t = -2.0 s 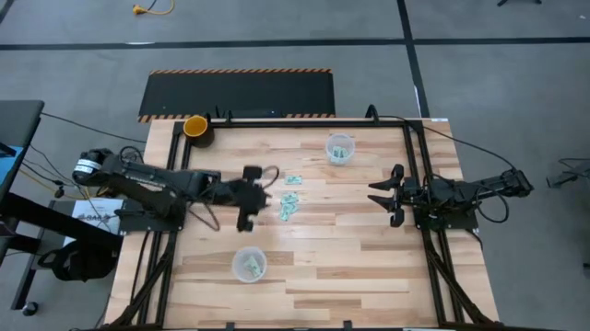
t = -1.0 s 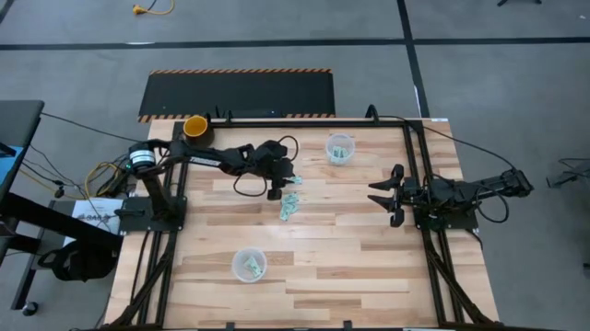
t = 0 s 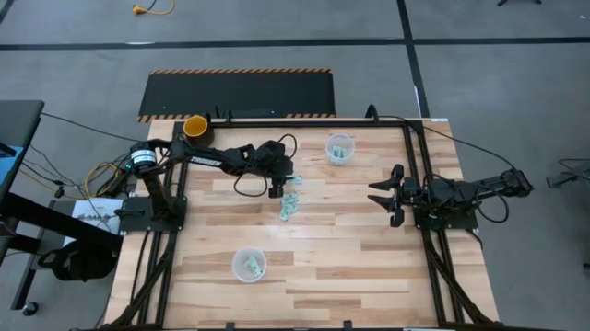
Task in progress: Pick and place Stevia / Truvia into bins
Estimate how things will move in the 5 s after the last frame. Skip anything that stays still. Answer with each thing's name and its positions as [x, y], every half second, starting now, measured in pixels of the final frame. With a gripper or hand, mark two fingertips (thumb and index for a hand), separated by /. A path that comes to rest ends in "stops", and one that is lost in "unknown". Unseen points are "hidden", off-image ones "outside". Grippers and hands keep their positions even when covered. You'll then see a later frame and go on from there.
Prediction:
green sweetener packet: [293, 180] hidden [293, 180] [293, 180] [293, 180] hidden [256, 209] [248, 243] [250, 261] [253, 262] [253, 267]
passerby's hand: outside outside outside outside outside outside outside outside [149, 36]/[145, 44] [258, 23]/[253, 30] [410, 6]/[408, 10]
robot's left gripper: [294, 171]/[294, 176] [303, 172]/[302, 182] [298, 172]/[298, 183] [295, 171]/[295, 181] [295, 178]/[295, 178] [291, 174]/[291, 174] [250, 208]/[250, 208] [246, 242]/[246, 242] [250, 261]/[250, 261] [258, 253]/[256, 257] [264, 235]/[261, 243]

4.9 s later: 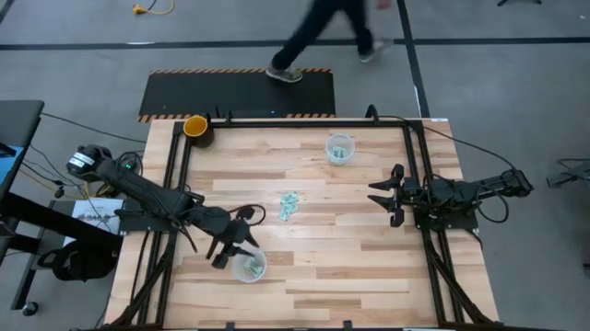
green sweetener packet: [289, 198] [289, 198] [289, 198] [289, 198] [290, 198] [293, 198] [295, 199] [298, 192] [276, 200] [253, 245] [251, 259]
passerby's hand: [389, 5]/[384, 9] [492, 10]/[503, 12] outside outside outside outside outside outside outside outside outside
robot's left gripper: [260, 246]/[256, 254] [278, 181]/[280, 188] [294, 186]/[295, 193] [293, 193]/[293, 199] [290, 193]/[291, 200] [294, 195]/[295, 200] [295, 197]/[295, 197] [298, 189]/[298, 189] [273, 201]/[273, 201] [247, 251]/[246, 251] [248, 263]/[248, 263]

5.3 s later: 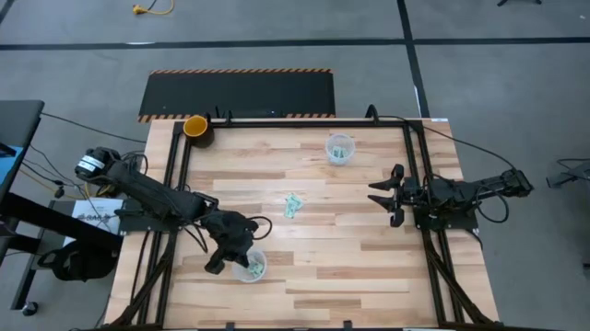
robot's left gripper: [248, 266]/[248, 266] [252, 262]/[250, 264] [257, 253]/[253, 259] [275, 200]/[275, 206] [287, 200]/[285, 205] [298, 211]/[296, 216] [294, 208]/[293, 213] stops

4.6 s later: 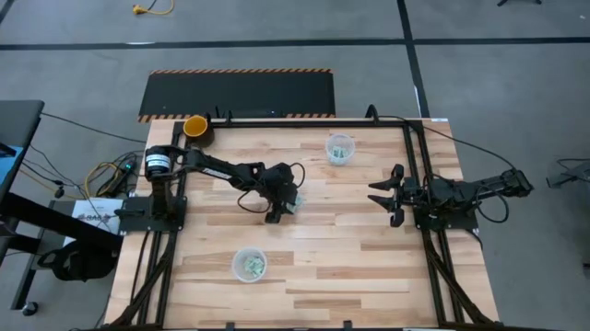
green sweetener packet: [290, 208] [290, 207] [289, 204] hidden [271, 220] [259, 247] [254, 270] [265, 282] [269, 289] stops
passerby's hand: outside outside outside outside outside outside [578, 62]/[572, 57] [580, 114]/[573, 109] outside outside outside
robot's left gripper: [296, 205]/[293, 213] [295, 203]/[292, 211] [293, 205]/[293, 206] [293, 204]/[293, 205] [285, 205]/[285, 206] [256, 251]/[255, 253] [253, 273]/[252, 274] [256, 269]/[251, 276] [257, 266]/[251, 273] [265, 249]/[259, 256] [271, 230]/[266, 237]

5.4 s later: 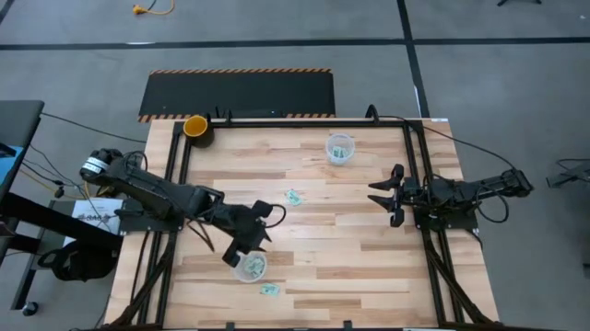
robot's left gripper: [272, 241]/[267, 249] [275, 258]/[270, 266] [283, 279]/[278, 286] [282, 284]/[277, 291] [281, 288]/[277, 295] [276, 283]/[270, 294] [274, 285]/[267, 298] [273, 286]/[266, 298] [273, 286]/[266, 298] [272, 287]/[266, 296] [271, 291]/[269, 295]

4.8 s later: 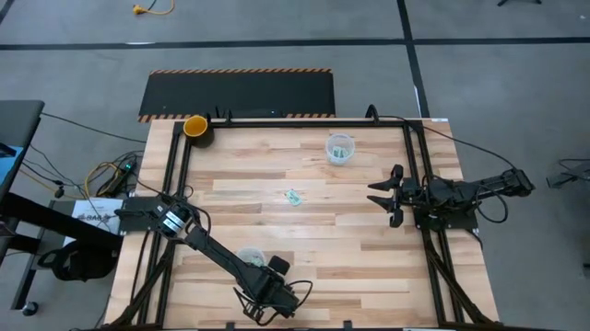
robot's left gripper: [271, 289]/[268, 295] [273, 298]/[272, 300] [266, 279]/[265, 279] [264, 269]/[263, 273] [256, 255]/[253, 263] [279, 278]/[275, 286] [279, 274]/[275, 281] [280, 275]/[275, 284] [281, 277]/[274, 288] [277, 283]/[277, 284] [278, 283]/[277, 284]

